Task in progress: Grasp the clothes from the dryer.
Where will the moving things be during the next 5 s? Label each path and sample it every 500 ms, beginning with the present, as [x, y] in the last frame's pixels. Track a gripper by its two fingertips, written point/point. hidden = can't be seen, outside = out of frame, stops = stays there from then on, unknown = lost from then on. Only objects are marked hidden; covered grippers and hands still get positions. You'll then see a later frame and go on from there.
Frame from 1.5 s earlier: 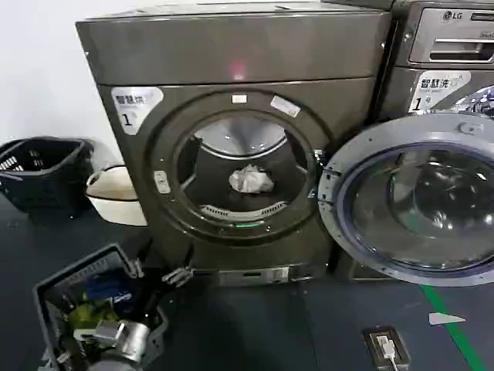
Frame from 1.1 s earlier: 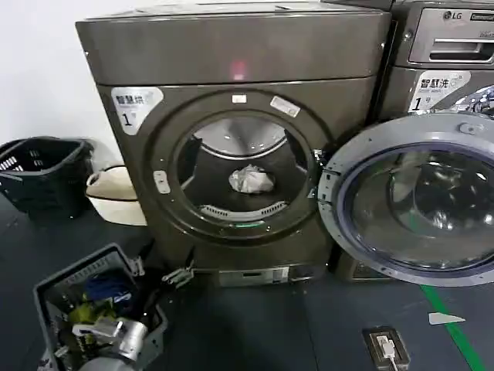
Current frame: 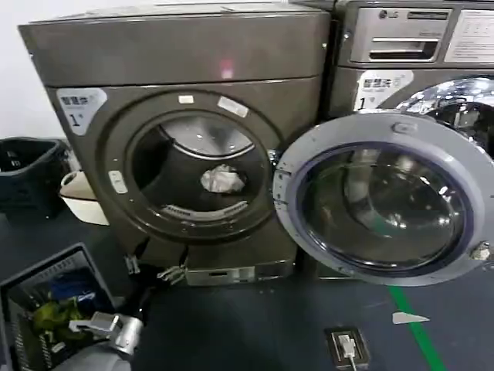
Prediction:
crumpled white cloth: [222, 180] [212, 180] [209, 179] [206, 185] [205, 193] [205, 203] [203, 213] [200, 226] [198, 236] stops
robot's left gripper: [153, 233]/[184, 238] [150, 232]/[181, 237] [148, 230]/[179, 235] [146, 228]/[177, 232] [143, 228]/[175, 231] [142, 228]/[173, 230] [141, 227]/[173, 230] [140, 227]/[172, 230] [140, 227]/[172, 230] [145, 212]/[175, 214] [161, 183]/[186, 184]

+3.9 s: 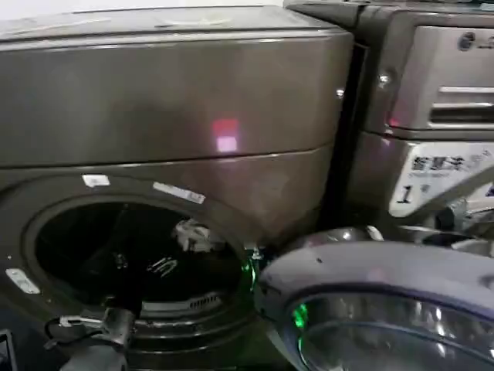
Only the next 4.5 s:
crumpled white cloth: [198, 236] [198, 236] [198, 236] [198, 236] [198, 236] [196, 238] [193, 238] [192, 235] [193, 232] [182, 227]
robot's left gripper: [140, 227]/[172, 230] [143, 217]/[173, 220] [158, 188]/[183, 189] [183, 168]/[204, 175] [209, 184]/[219, 201] [207, 207]/[209, 227] [199, 225]/[199, 226] [197, 223]/[197, 223] [218, 196]/[218, 196] [192, 167]/[192, 167]

